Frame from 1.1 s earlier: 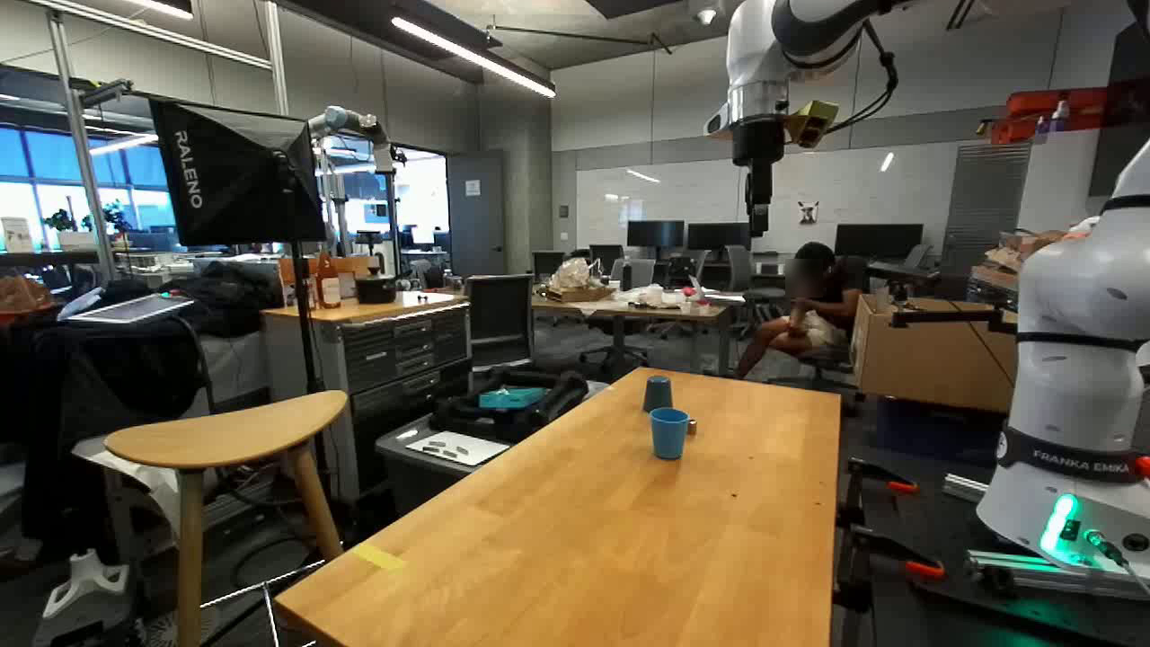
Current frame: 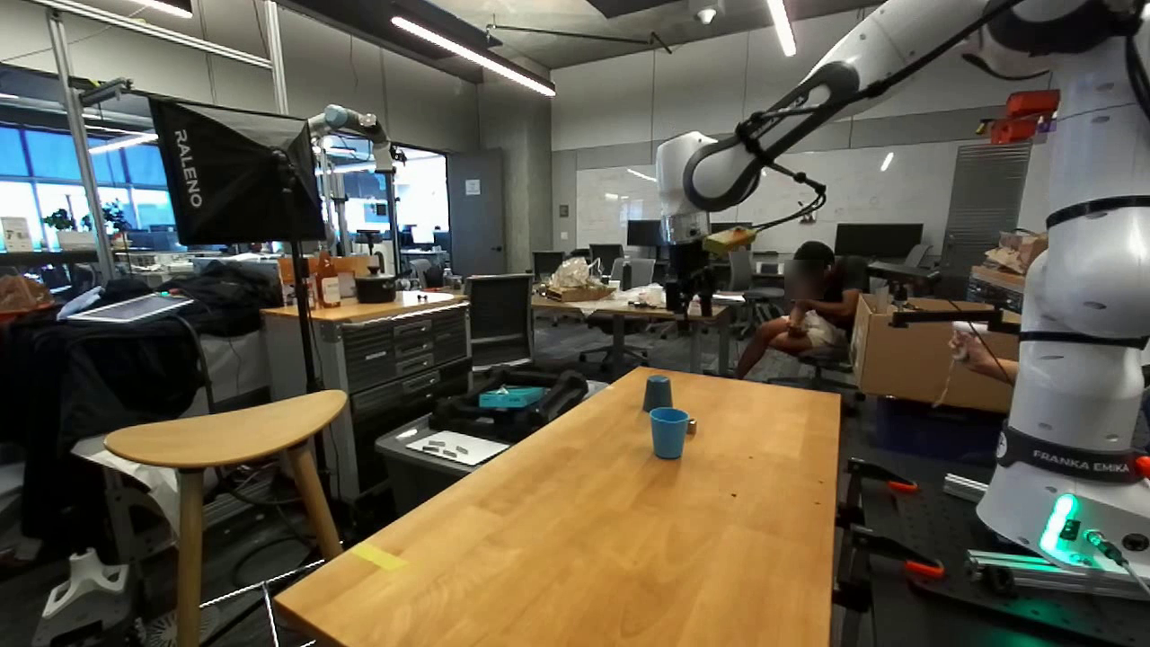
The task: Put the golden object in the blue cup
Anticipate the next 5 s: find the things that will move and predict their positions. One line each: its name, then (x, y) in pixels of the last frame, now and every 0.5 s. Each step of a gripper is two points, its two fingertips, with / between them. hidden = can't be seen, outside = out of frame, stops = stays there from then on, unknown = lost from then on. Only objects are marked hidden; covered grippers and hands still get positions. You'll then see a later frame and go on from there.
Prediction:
small golden object: (690, 426) (690, 426) (690, 426) (690, 426) (690, 426) (692, 425) (687, 408) (677, 397) hidden hidden hidden
gripper: (706, 315)/(685, 329) (713, 347)/(689, 362) (707, 396)/(675, 407) (707, 423)/(672, 431) (693, 430)/(676, 432) (696, 429)/(684, 431) (691, 411)/(679, 413) (683, 400)/(671, 401) (677, 414)/(665, 416) (675, 420)/(653, 424) (661, 417)/(660, 417)

